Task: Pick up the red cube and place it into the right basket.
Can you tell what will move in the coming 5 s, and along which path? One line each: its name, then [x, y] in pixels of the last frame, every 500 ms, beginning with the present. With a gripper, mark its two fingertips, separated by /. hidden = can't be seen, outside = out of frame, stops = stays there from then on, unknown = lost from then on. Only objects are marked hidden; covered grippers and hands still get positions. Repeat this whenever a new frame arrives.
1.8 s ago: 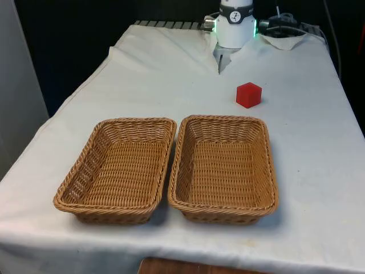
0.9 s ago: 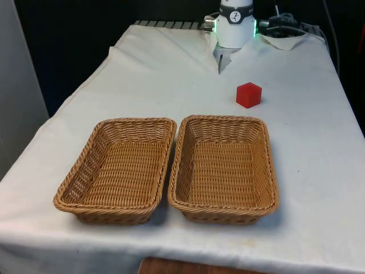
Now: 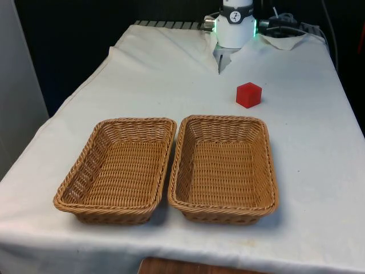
black two-finger gripper: [222, 11]/[262, 9] [227, 30]/[265, 26] [232, 49]/[268, 44] [237, 65]/[271, 60] [238, 79]/[269, 74] [235, 86]/[265, 81] [233, 89]/[262, 84] [234, 91]/[261, 84] [233, 95]/[260, 87] [233, 99]/[259, 91] [233, 99]/[259, 91]

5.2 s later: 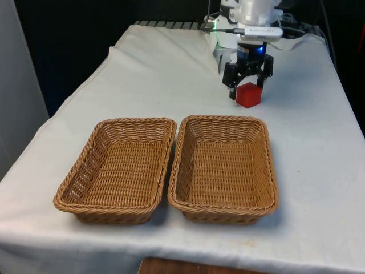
red cube: [249, 95] [249, 93] [249, 88] [252, 76] [251, 68] [245, 69] [238, 70] [231, 72] [221, 75] [206, 80] [192, 83]
black two-finger gripper: [233, 99]/[259, 91] [236, 98]/[258, 90] [239, 92]/[258, 85] [242, 81]/[261, 74] [241, 74]/[261, 67] [235, 74]/[256, 68] [227, 75]/[249, 70] [219, 76]/[242, 72] [208, 78]/[232, 75] [193, 84]/[217, 82] [179, 87]/[204, 86]

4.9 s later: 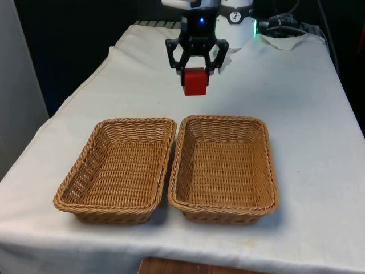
red cube: [195, 82] [182, 86] [167, 94] [153, 101] [139, 110] [123, 118] [121, 138] [122, 143] stops
black two-finger gripper: [182, 86]/[207, 85] [169, 90]/[194, 90] [155, 97]/[180, 97] [140, 104]/[166, 105] [127, 113]/[152, 114] [111, 120]/[137, 123] [108, 139]/[135, 142] [104, 138]/[141, 141] [105, 129]/[147, 132] [110, 114]/[152, 116] [119, 100]/[161, 102]

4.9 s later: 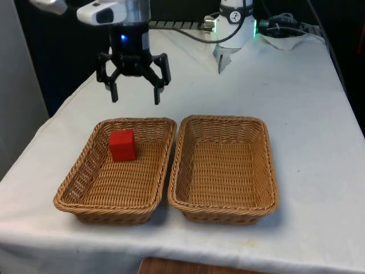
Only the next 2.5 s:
black two-finger gripper: [115, 102]/[157, 104] [135, 92]/[177, 92] [155, 82]/[196, 81] [173, 80]/[214, 76] [189, 79]/[230, 73] [194, 79]/[235, 73]

